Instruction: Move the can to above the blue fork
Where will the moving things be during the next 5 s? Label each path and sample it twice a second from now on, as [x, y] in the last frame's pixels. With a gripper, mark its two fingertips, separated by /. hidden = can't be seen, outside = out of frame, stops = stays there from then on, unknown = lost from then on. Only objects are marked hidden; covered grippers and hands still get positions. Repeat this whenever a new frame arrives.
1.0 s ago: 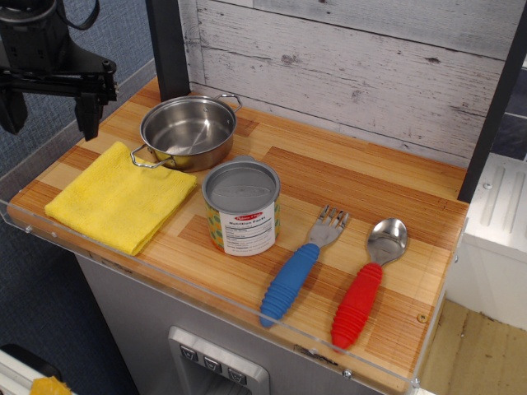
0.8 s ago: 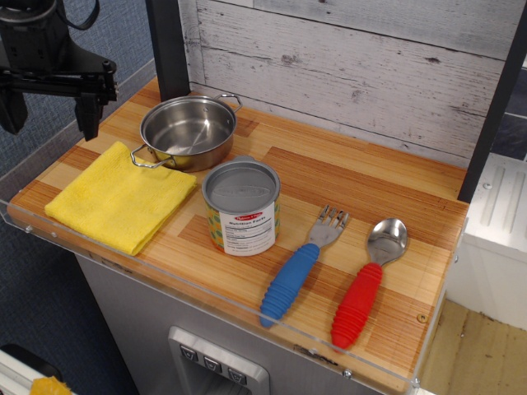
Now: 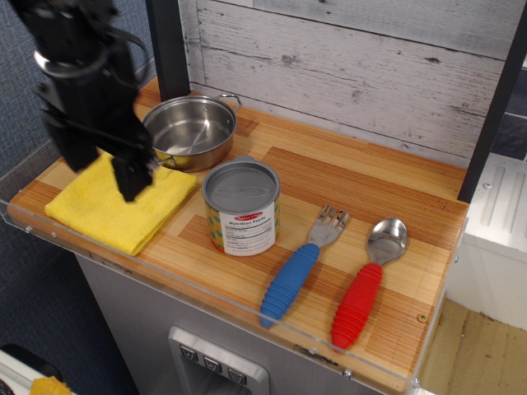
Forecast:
toy food can with gray lid: [242, 207] [242, 207] [242, 207] [255, 189] [275, 169] [308, 159] [339, 153] [367, 153] [373, 155] stops
black robot gripper: [79, 170]/[130, 200] [131, 196]/[171, 232] [171, 207]/[208, 244] [196, 184]/[232, 221] [222, 159]/[255, 195] [254, 150]/[287, 185] [287, 141]/[319, 176] [310, 133]/[344, 169] [293, 122]/[331, 160] [229, 109]/[275, 142] [165, 98]/[216, 123]

